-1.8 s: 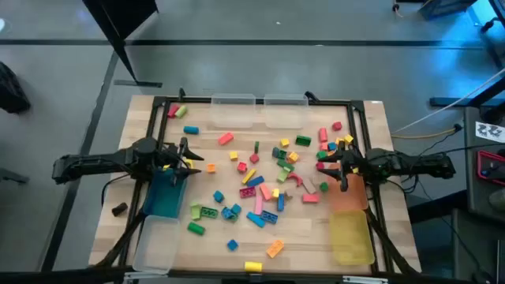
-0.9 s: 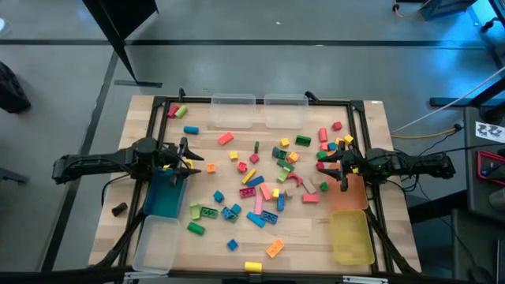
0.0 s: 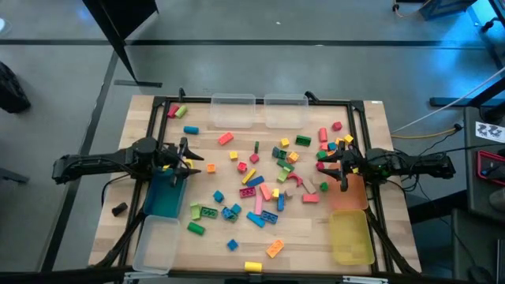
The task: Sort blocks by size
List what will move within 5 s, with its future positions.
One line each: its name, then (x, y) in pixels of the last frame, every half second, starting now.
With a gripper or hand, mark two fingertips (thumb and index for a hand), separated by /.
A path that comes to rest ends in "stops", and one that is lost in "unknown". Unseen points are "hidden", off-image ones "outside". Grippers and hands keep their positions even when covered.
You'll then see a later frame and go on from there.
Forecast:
robot's left gripper: (204, 161)/(202, 171) (203, 158)/(201, 169) (197, 129)/(199, 139) (203, 116)/(208, 125) (193, 123)/(196, 131) (189, 125)/(190, 134) (189, 125)/(190, 133) (188, 128)/(189, 133) (189, 126)/(190, 131) (211, 112)/(212, 117) (224, 98)/(226, 103)
robot's right gripper: (318, 170)/(318, 161) (317, 166)/(318, 157) (318, 155)/(320, 147) stops

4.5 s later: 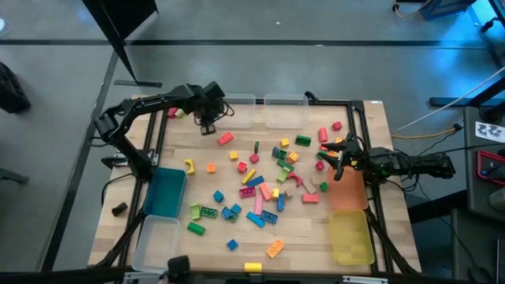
robot's left gripper: (211, 112)/(212, 117) (224, 98)/(226, 103) (222, 93)/(227, 100) stops
robot's right gripper: (319, 153)/(321, 145) (319, 153)/(321, 145) (319, 152)/(322, 145) (318, 148)/(321, 140) (303, 151)/(306, 143) (283, 151)/(288, 143) (279, 150)/(284, 143) (276, 154)/(280, 147) (275, 155)/(279, 148) (276, 152)/(277, 150) (268, 146)/(269, 144)

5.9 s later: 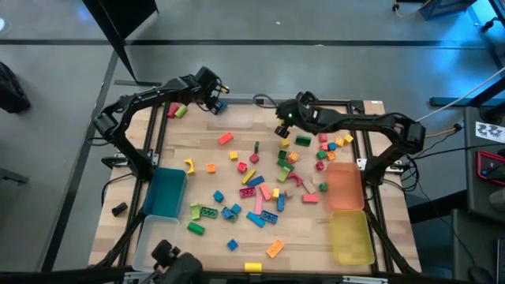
robot's left gripper: (205, 94)/(212, 100) (193, 105)/(200, 112) (184, 110)/(191, 116) (180, 110)/(188, 116) (181, 110)/(189, 114) (184, 107)/(192, 111) (181, 99)/(188, 104) (182, 112)/(188, 118) (183, 112)/(186, 115) (188, 103)/(191, 106) (219, 102)/(221, 104)
robot's right gripper: (283, 111)/(284, 109) (288, 109)/(289, 107) (287, 113)/(292, 105) (285, 116)/(290, 107) (285, 116)/(290, 108) (285, 116)/(290, 108) (285, 116)/(290, 108) (284, 118)/(288, 109) (284, 118)/(288, 109) (279, 114)/(284, 106) (270, 140)/(269, 130)

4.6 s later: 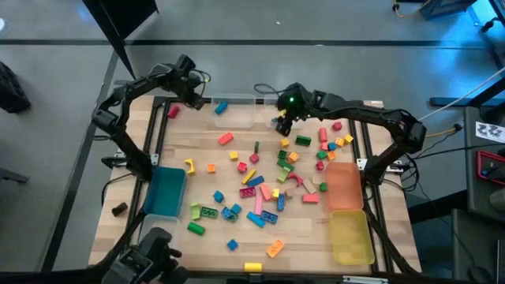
robot's left gripper: (196, 101)/(199, 104) (223, 101)/(226, 104) (226, 100)/(229, 104) (226, 103)/(230, 107) (226, 100)/(231, 107) (226, 100)/(231, 107) (226, 100)/(231, 107) (227, 101)/(232, 107) (226, 98)/(231, 105) (217, 103)/(222, 111) (203, 126)/(209, 132)
robot's right gripper: (275, 122)/(279, 113) (269, 145)/(266, 135) (264, 151)/(258, 143) (262, 150)/(256, 143) (262, 150)/(256, 144) (260, 145)/(253, 140) (260, 147)/(253, 142) (259, 147)/(256, 144) (264, 134)/(262, 131) (278, 117)/(276, 114) (293, 105)/(292, 100)

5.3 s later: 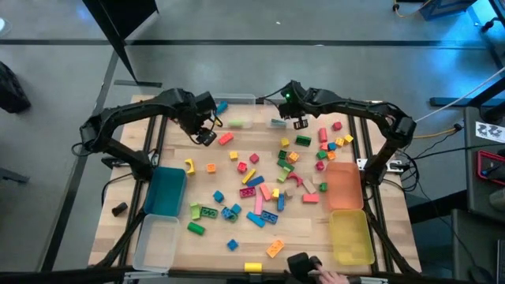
yellow arch block: (189, 166) (189, 166) (189, 166) (189, 166) (189, 166) hidden hidden (171, 183) (171, 191) (172, 193) (174, 195)
hand on the right: (319, 278)/(317, 266) (324, 280)/(321, 266) (328, 281)/(326, 265) (341, 282)/(339, 271) outside outside outside outside outside outside outside
robot's left gripper: (197, 134)/(204, 140) (189, 153)/(198, 156) (191, 164)/(200, 167) (190, 168)/(199, 170) (195, 168)/(200, 170) (205, 162)/(206, 163) (199, 165)/(200, 166) (174, 185)/(176, 186) (171, 184)/(176, 188) (193, 175)/(197, 181) (199, 165)/(202, 172)
robot's right gripper: (290, 109)/(289, 104) (292, 106)/(292, 102) (295, 104)/(294, 99) (301, 93)/(302, 88) (300, 98)/(301, 92) (313, 124)/(313, 119) (315, 161)/(313, 156) (312, 177)/(310, 171) (304, 182)/(301, 175) (298, 190)/(295, 179) (295, 194)/(292, 183)

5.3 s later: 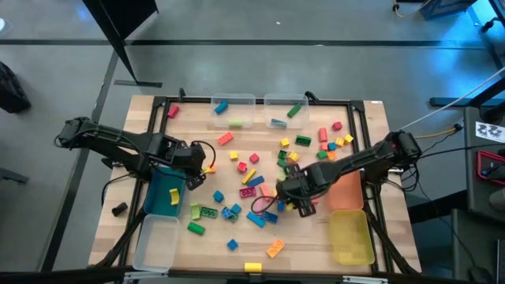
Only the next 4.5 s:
robot's left gripper: (199, 165)/(202, 172) (201, 165)/(204, 172) (202, 165)/(204, 172) (202, 165)/(204, 172) (202, 165)/(204, 172) (202, 165)/(205, 172) (203, 165)/(205, 172) (205, 164)/(207, 171) (216, 163)/(217, 170) (216, 156)/(218, 163)
robot's right gripper: (293, 199)/(289, 188) (291, 200)/(287, 188) (290, 198)/(287, 186) (291, 197)/(289, 185) (292, 197)/(289, 186) (292, 195)/(290, 188) (305, 188)/(303, 180) (326, 180)/(325, 172) (341, 176)/(342, 169) (330, 178)/(333, 171)

